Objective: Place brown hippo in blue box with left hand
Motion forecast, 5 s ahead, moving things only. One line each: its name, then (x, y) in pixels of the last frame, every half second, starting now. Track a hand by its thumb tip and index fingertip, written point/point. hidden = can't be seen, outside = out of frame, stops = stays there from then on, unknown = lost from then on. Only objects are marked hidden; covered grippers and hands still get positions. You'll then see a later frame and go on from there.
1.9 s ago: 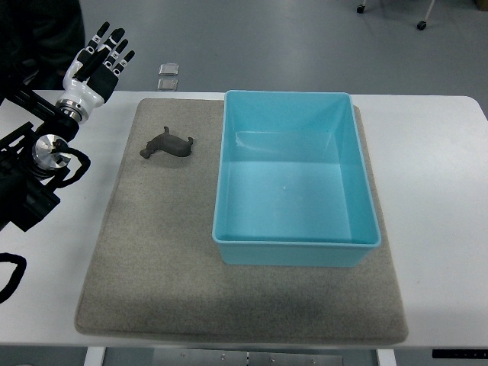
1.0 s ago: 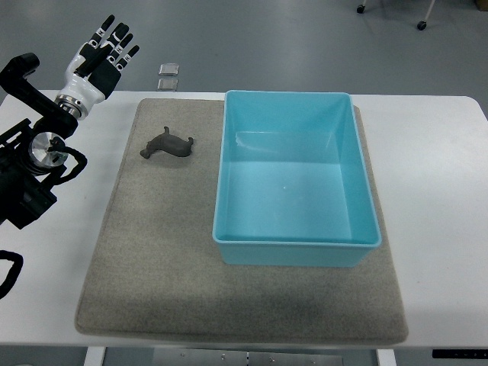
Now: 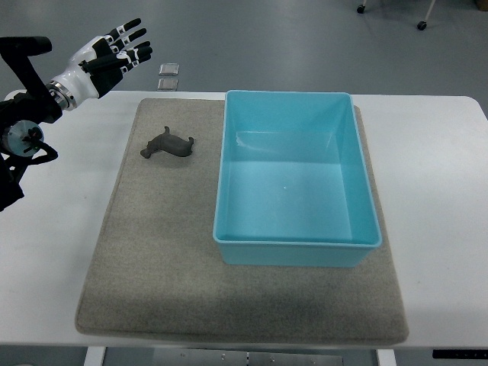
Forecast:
brown toy hippo: (169, 144) (169, 144) (169, 144) (169, 144) (169, 144) (169, 144) (169, 144) (169, 144) (169, 143) (169, 143) (196, 129)
black and white robot hand: (151, 50)/(140, 21) (175, 92)/(173, 44) (182, 125)/(189, 76) (189, 159)/(204, 108) (174, 155)/(193, 105) (162, 154)/(185, 105) (159, 161)/(183, 112) (159, 158)/(179, 119) (164, 155)/(181, 125) (169, 152)/(183, 131) (196, 139)/(211, 118)

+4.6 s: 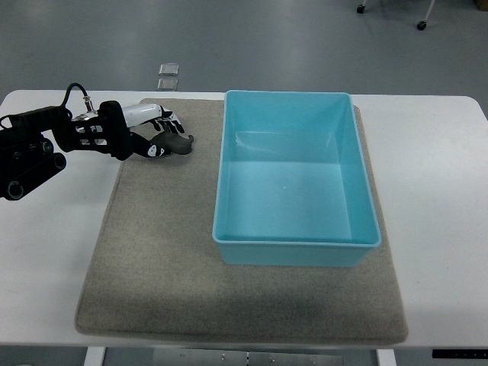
brown toy hippo: (169, 143) (203, 126) (236, 109) (271, 112) (305, 184) (308, 188) (305, 191) stops
black and white robot hand: (170, 152)/(184, 132) (202, 136)/(217, 115) (234, 119)/(251, 99) (268, 122)/(286, 102) (302, 192)/(324, 177) (304, 190)/(335, 165) (299, 182)/(346, 125) outside outside (121, 2)/(95, 0) (121, 8)/(98, 5)

